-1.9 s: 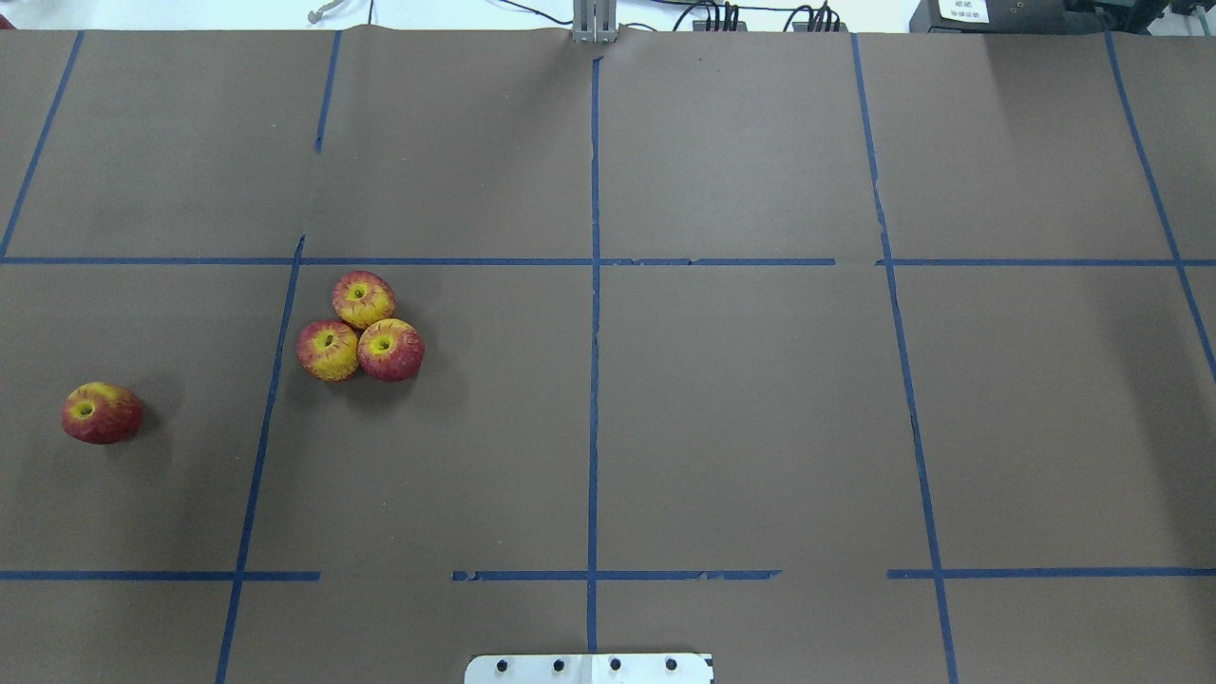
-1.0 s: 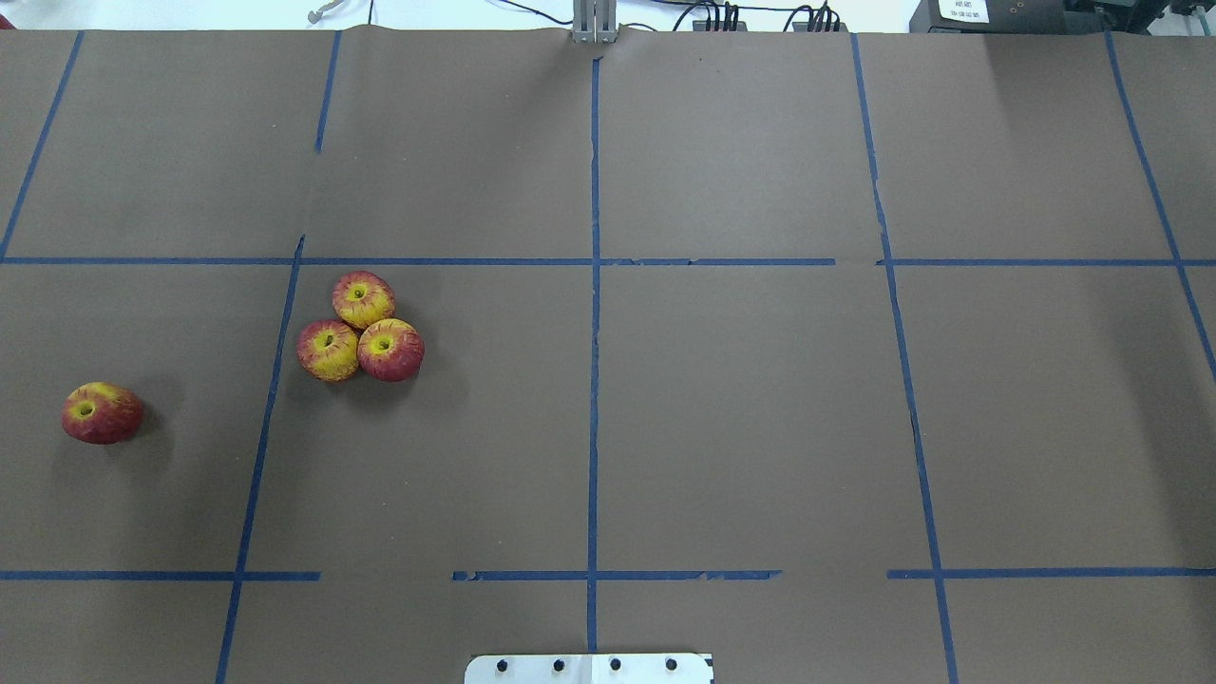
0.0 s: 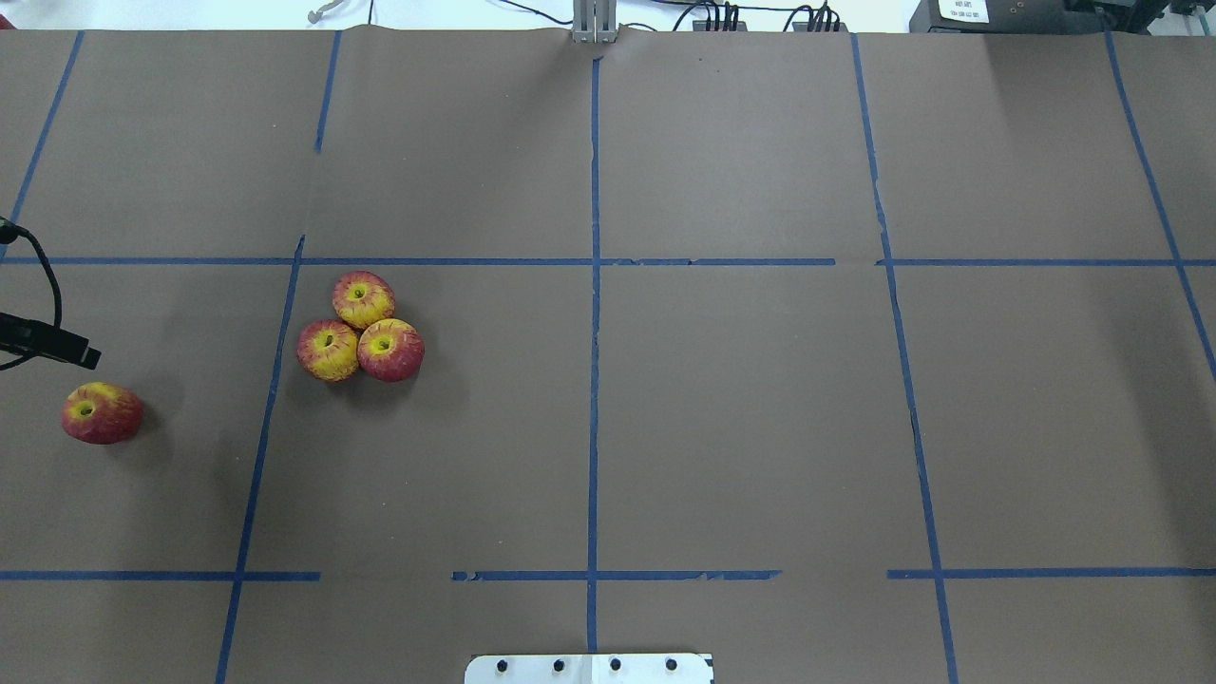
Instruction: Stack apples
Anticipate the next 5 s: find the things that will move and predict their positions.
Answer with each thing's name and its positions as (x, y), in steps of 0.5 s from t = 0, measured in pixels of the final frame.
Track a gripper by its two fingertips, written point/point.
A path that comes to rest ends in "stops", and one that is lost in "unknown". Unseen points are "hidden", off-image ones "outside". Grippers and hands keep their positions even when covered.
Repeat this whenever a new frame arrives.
red-yellow apple: (103, 412) (103, 412) (103, 412) (103, 412) (110, 412) (162, 386) (285, 349) (348, 330) stops
robot's left gripper: (25, 346)/(92, 360) (48, 379)/(115, 391) (57, 393)/(123, 405) (78, 401)/(140, 415) (104, 403)/(154, 416) (143, 383)/(192, 389) (294, 336)/(346, 330) (337, 335)/(389, 330) (332, 316)/(385, 312) stops

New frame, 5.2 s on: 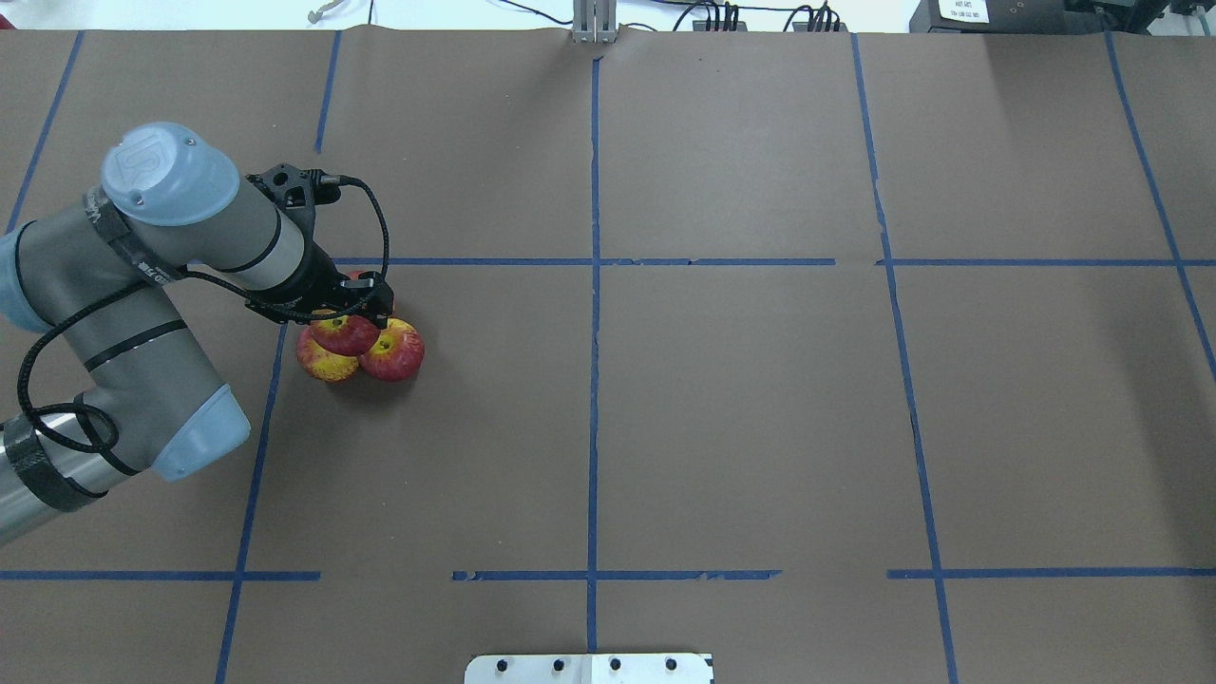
robot's left gripper: (330, 324)/(382, 321) (321, 321)/(387, 317) (306, 298)/(378, 293) (242, 248)/(322, 242) outside/(47, 232) outside outside outside outside outside outside

